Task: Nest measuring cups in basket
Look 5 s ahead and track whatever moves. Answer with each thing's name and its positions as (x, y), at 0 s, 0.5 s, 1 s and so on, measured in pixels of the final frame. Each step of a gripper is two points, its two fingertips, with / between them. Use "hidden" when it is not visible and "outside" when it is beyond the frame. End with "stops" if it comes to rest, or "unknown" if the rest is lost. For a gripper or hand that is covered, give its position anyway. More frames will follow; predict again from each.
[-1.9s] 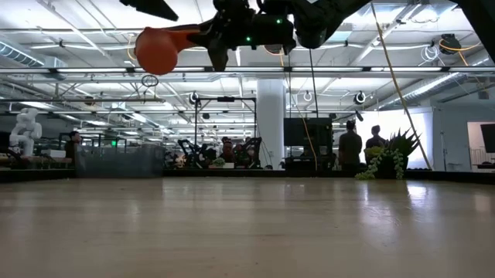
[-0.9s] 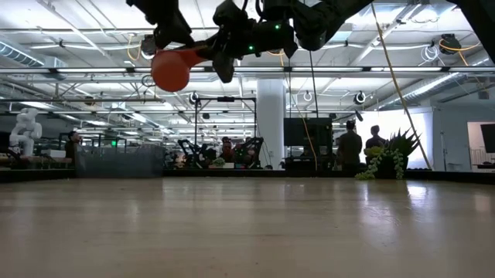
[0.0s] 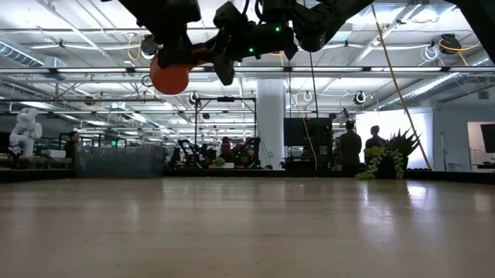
large orange-red measuring cup: (172, 73) (171, 74) (170, 75) (165, 77) (153, 85) (138, 102) (125, 117) (117, 126) (119, 130) (114, 144) (118, 152)
green measuring cup with smaller cups nested: hidden hidden hidden hidden hidden hidden hidden (116, 123) (118, 127) (114, 141) (118, 148)
robot's left gripper: (196, 56)/(196, 64) (196, 59)/(195, 64) (195, 60)/(195, 65) (191, 59)/(191, 64) (177, 72)/(177, 77) (161, 91)/(161, 96) (148, 100)/(150, 105) (139, 109)/(141, 115) (138, 113)/(140, 118) (139, 131)/(140, 137) (139, 132)/(139, 141)
robot's right gripper: (194, 53)/(196, 48) (194, 53)/(196, 49) (194, 53)/(196, 49) (195, 59)/(203, 45) (220, 67)/(227, 53) (254, 70)/(261, 59) (263, 77)/(270, 66) (261, 74)/(269, 64) (260, 72)/(268, 62) stops

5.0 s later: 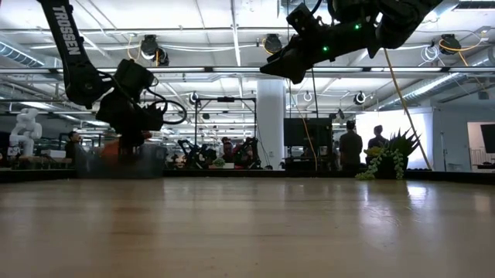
large orange-red measuring cup: (118, 152) (115, 151) (117, 152) (120, 153) (122, 155) (126, 158) stops
green measuring cup with smaller cups nested: (118, 148) (115, 147) (117, 148) (120, 149) (122, 151) (125, 153) stops
robot's left gripper: (139, 132)/(139, 141) (139, 136)/(139, 143) (140, 133)/(139, 146) (140, 125)/(142, 140) (142, 128)/(143, 142) (143, 124)/(146, 138) (145, 126)/(148, 139) (147, 124)/(151, 137) (144, 102)/(153, 112) (131, 95)/(145, 101) (121, 116)/(133, 123)
robot's right gripper: (259, 69)/(266, 60) (259, 69)/(266, 60) (259, 69)/(266, 60) (259, 70)/(266, 60) (259, 71)/(266, 60) (259, 71)/(266, 60) (259, 71)/(266, 60) (259, 70)/(266, 61) (250, 73)/(259, 68) (242, 72)/(251, 68) (245, 81)/(252, 75)

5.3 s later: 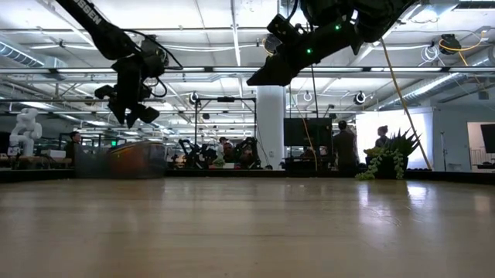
small blue measuring cup: hidden hidden hidden hidden (108, 141) (106, 150) (104, 155) stops
robot's left gripper: (124, 123)/(131, 127) (123, 138)/(127, 140) (132, 147)/(135, 148) (136, 150)/(139, 151) (136, 150)/(139, 151) (137, 139)/(140, 139) (131, 132)/(134, 133) (123, 132)/(136, 135) (132, 126)/(144, 126) (136, 135)/(146, 134) (130, 138)/(140, 136)

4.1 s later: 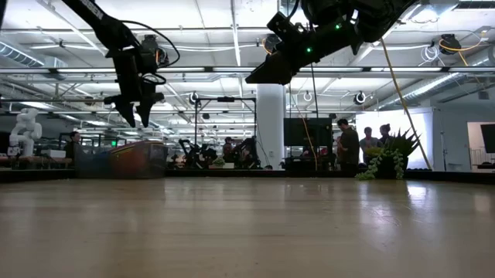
small blue measuring cup: (104, 155) (104, 155) (104, 155) (104, 155) (104, 155) (104, 155) (103, 155) (103, 155) (102, 154) (109, 147) (120, 138)
robot's left gripper: (134, 126)/(146, 126) (136, 135)/(146, 133) (129, 139)/(139, 138) (127, 138)/(139, 139) (125, 139)/(138, 142) (124, 146)/(136, 149) (125, 146)/(134, 149) (126, 147)/(133, 149) (125, 146)/(131, 148) (129, 136)/(135, 137) (142, 127)/(147, 127)

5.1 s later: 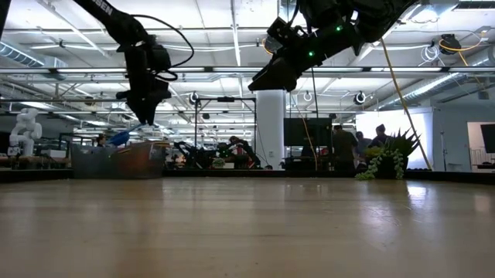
small blue measuring cup: (122, 137) (125, 141) (128, 146) (130, 149) (130, 149) (130, 149) (130, 149) (130, 149) (130, 148) (132, 145) (130, 143)
grey mesh basket: (118, 161) (118, 161) (118, 161) (118, 161) (118, 161) (118, 161) (118, 161) (118, 161) (117, 160) (116, 154) (111, 150)
robot's left gripper: (143, 124)/(149, 125) (154, 124)/(160, 124) (154, 128)/(160, 128) (155, 126)/(165, 127) (153, 127)/(165, 128) (148, 138)/(159, 138) (153, 142)/(164, 142) (152, 143)/(161, 142) (154, 142)/(161, 142) (152, 142)/(159, 143) (150, 148)/(155, 151)

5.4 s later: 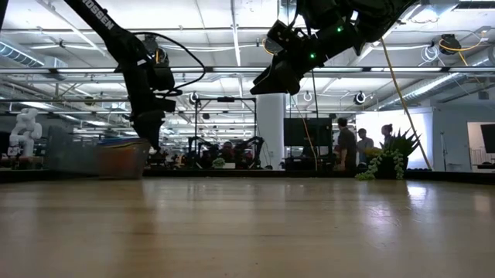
large orange-red measuring cup: (118, 159) (118, 159) (118, 159) (114, 158) (116, 156) (108, 158) (105, 157) (104, 159) (106, 161) stops
green measuring cup with smaller cups nested: (118, 154) (118, 154) (118, 154) (113, 151) (114, 146) (103, 134) (98, 135) (99, 139) (106, 149) (108, 154) (108, 154)
small blue measuring cup: (115, 143) (114, 143) (114, 143) (111, 143) (111, 138) (99, 127) (95, 129) (96, 132) (104, 140) (108, 144) (108, 144)
robot's left gripper: (149, 146)/(155, 149) (140, 146)/(149, 151) (135, 145)/(147, 150) (136, 147)/(140, 149) (142, 139)/(147, 140) (130, 130)/(134, 131) (122, 135)/(126, 137) (123, 134)/(127, 137) (122, 131)/(130, 137) (107, 101)/(117, 106) (64, 122)/(66, 123)
robot's right gripper: (249, 92)/(253, 83) (249, 92)/(253, 83) (249, 92)/(253, 83) (249, 92)/(253, 83) (249, 92)/(253, 83) (249, 92)/(253, 83) (249, 92)/(252, 83) (249, 92)/(252, 83) (241, 79)/(246, 74) (234, 75)/(239, 73) (236, 79)/(240, 76)

